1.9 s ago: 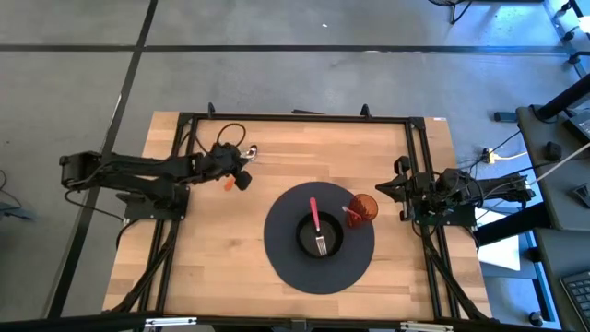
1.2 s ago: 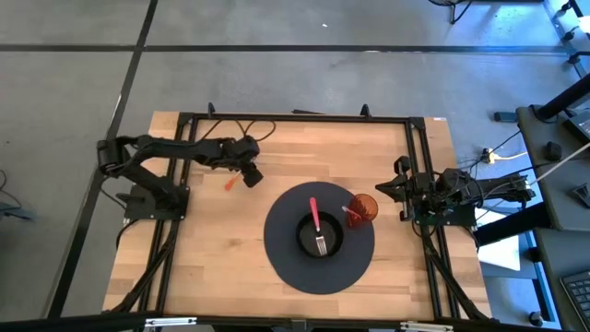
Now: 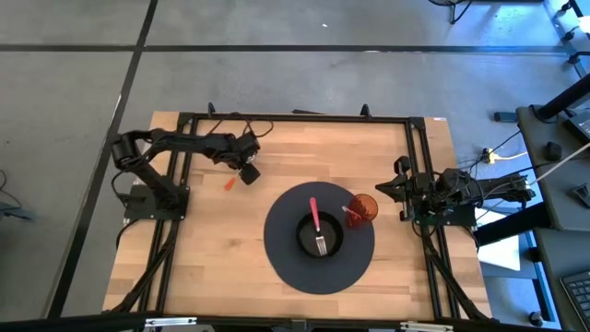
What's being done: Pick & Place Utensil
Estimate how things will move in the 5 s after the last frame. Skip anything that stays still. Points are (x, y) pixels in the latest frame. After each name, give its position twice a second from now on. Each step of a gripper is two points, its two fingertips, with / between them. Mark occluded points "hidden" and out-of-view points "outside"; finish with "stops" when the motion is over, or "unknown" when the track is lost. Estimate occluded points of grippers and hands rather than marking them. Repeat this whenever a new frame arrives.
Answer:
orange-handled spoon: (242, 167) (243, 170) hidden (254, 183) (256, 184) (257, 182) (266, 179) (278, 189) (290, 199) (298, 207) (298, 207)
robot's left gripper: (242, 161)/(249, 170) (246, 166)/(248, 170) (251, 176)/(251, 177) (262, 185)/(262, 185) (265, 185)/(265, 185) (265, 183)/(265, 183) (270, 182)/(270, 182) (293, 197)/(293, 197) (298, 208)/(298, 208) stops

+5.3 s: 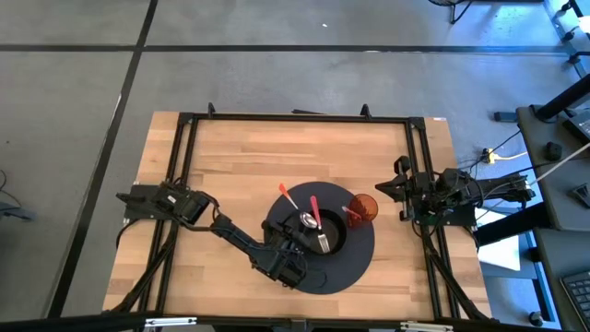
orange-handled spoon: (298, 207) (299, 207) (307, 214) (314, 221) (321, 227) stops
robot's left gripper: (299, 211)/(299, 210) (299, 212)/(299, 212) (305, 220)/(305, 220) (305, 220)/(304, 220) (306, 218)/(303, 217) (251, 164)/(251, 164) (250, 172)/(250, 172) (222, 168)/(222, 168) (219, 177)/(219, 177) (227, 186)/(227, 186) (232, 188)/(232, 189)

